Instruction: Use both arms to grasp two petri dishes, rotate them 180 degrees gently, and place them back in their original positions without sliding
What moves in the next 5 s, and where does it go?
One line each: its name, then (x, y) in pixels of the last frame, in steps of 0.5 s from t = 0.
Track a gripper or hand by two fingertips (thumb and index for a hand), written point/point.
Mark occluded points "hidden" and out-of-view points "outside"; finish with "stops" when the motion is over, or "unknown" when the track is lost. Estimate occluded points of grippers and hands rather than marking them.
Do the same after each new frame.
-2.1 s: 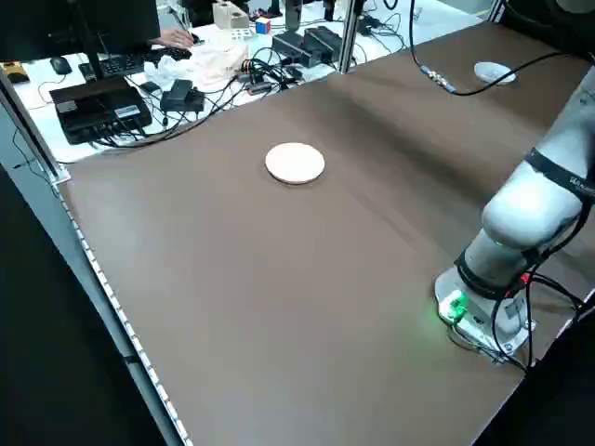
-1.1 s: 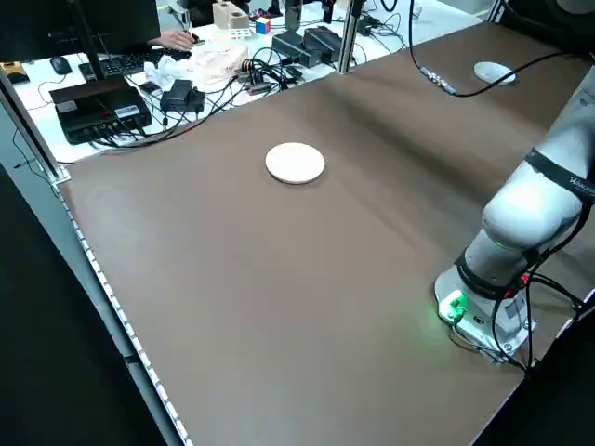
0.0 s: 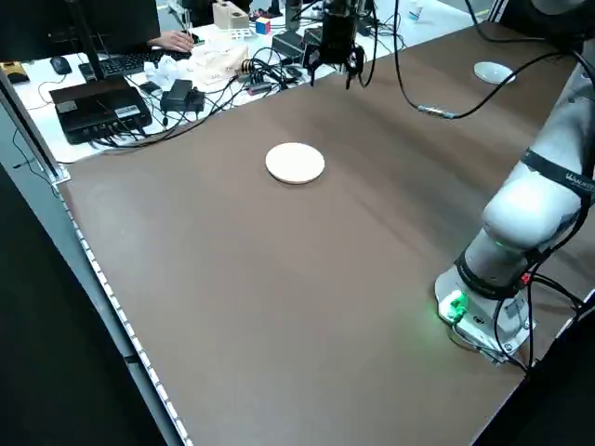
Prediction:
left gripper: (311, 85)/(348, 88) (304, 102)/(332, 108) (296, 119)/(317, 128) (296, 135)/(313, 146) (298, 151)/(310, 163) (298, 158)/(308, 169) (297, 164)/(307, 174) (299, 167)/(308, 177) (299, 169)/(307, 178) stops
right gripper: outside outside (497, 45)/(519, 49) (497, 53)/(516, 58) (497, 63)/(512, 69) (498, 67)/(511, 73) (498, 70)/(511, 75) (499, 71)/(512, 77) (500, 72)/(511, 77) stops
human hand: (190, 40)/(192, 47) (187, 34)/(191, 43) (185, 29)/(189, 39) outside outside outside (172, 11)/(176, 17) (167, 6)/(170, 11) outside outside outside

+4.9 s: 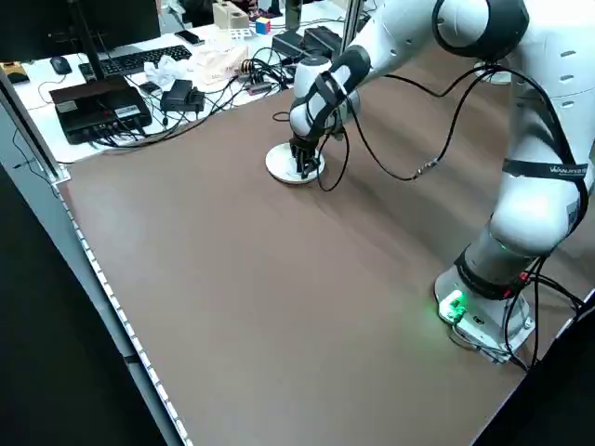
clear petri dish: (289, 166) (289, 166) (288, 166) (287, 160) (286, 153) (286, 147) (291, 146) (296, 146) (298, 151) (299, 158) (299, 164)
clear petri dish: (493, 72) (493, 72) (493, 72) (492, 67) (491, 62) (491, 58) (493, 58) (494, 58) hidden hidden hidden
left gripper: (298, 172)/(304, 178) (300, 172)/(304, 177) (301, 173)/(303, 175) (301, 166)/(303, 167) (301, 157)/(303, 158) (300, 149)/(303, 150) (298, 144)/(301, 144) (296, 138)/(299, 139) (295, 141)/(298, 142) (293, 147)/(297, 148) (292, 153)/(296, 153)
right gripper: (503, 73)/(509, 77) (504, 73)/(509, 76) (505, 73)/(508, 75) (504, 68)/(507, 69) (503, 61)/(506, 62) (502, 55)/(506, 56) (501, 53)/(504, 54) (499, 51)/(503, 52) (499, 56)/(503, 57) (499, 62)/(502, 63) (498, 68)/(502, 69)

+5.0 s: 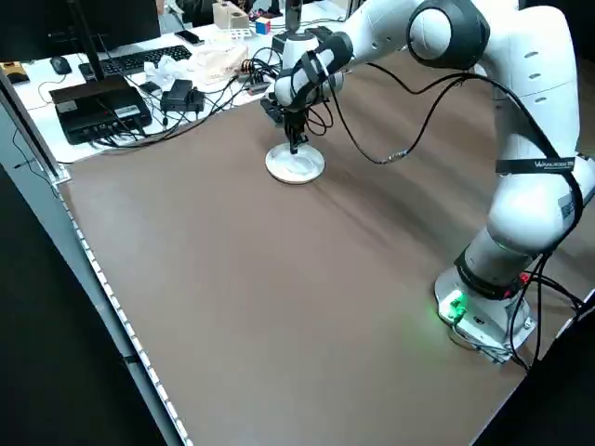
left gripper: (292, 153)/(296, 153) (292, 153)/(296, 152) (293, 152)/(297, 150) (295, 141)/(302, 138) (300, 109)/(314, 107) (305, 76)/(326, 75) (311, 49)/(340, 49) (316, 33)/(350, 34) outside outside outside
right gripper: (498, 68)/(502, 69) (498, 68)/(503, 69) (497, 68)/(505, 69) (497, 68)/(506, 70) (498, 70)/(508, 71) (499, 72)/(510, 73) (499, 63)/(514, 65) (499, 52)/(518, 54) outside outside outside

